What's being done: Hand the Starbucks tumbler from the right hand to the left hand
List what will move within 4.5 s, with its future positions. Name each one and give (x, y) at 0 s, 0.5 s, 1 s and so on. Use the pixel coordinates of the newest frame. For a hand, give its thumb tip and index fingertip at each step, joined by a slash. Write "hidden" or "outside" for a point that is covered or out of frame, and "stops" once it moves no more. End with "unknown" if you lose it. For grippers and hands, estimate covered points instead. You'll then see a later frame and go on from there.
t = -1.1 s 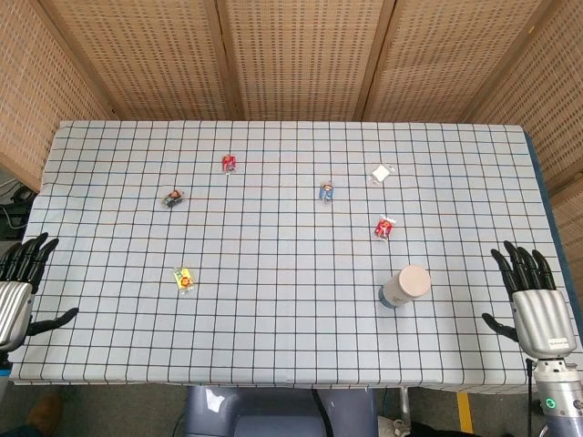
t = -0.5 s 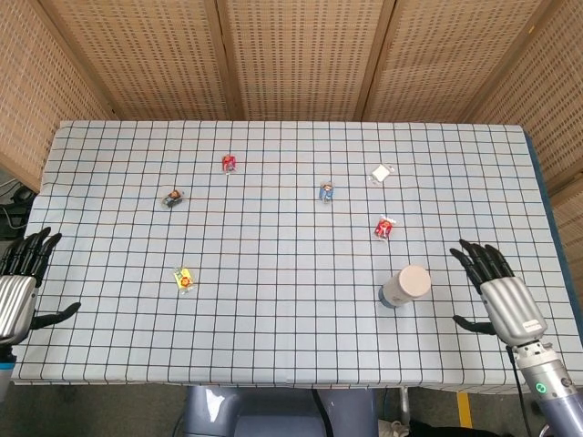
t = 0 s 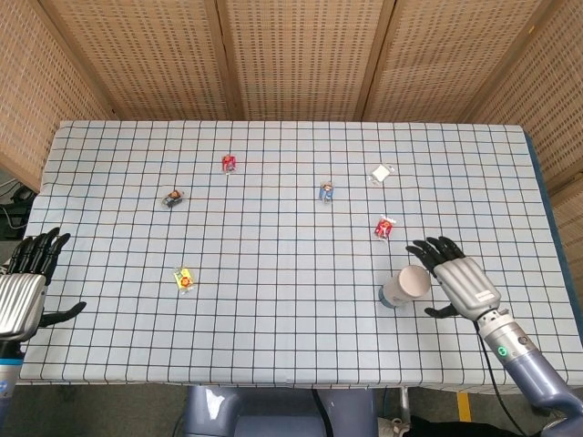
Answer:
pale pink Starbucks tumbler: (404, 286) (403, 285) (388, 278) (343, 258) (287, 252) (271, 252) (271, 251) (273, 248) (263, 247) (247, 247)
left robot hand: (86, 304)/(69, 235) (85, 302)/(69, 233) (95, 298)/(81, 229) (154, 284)/(150, 214) (236, 277)/(241, 209) (271, 278)/(276, 221) (282, 273)/(284, 237) (290, 271)/(291, 246) (284, 269)/(285, 252) (270, 269)/(271, 252)
right robot hand: (425, 310)/(406, 248) (412, 307)/(394, 262) (394, 293)/(382, 259) (349, 274)/(332, 240) (292, 268)/(272, 233) (277, 268)/(257, 232) (276, 266)/(256, 230) (297, 258)/(272, 206) (376, 242)/(353, 169) (453, 234)/(444, 165)

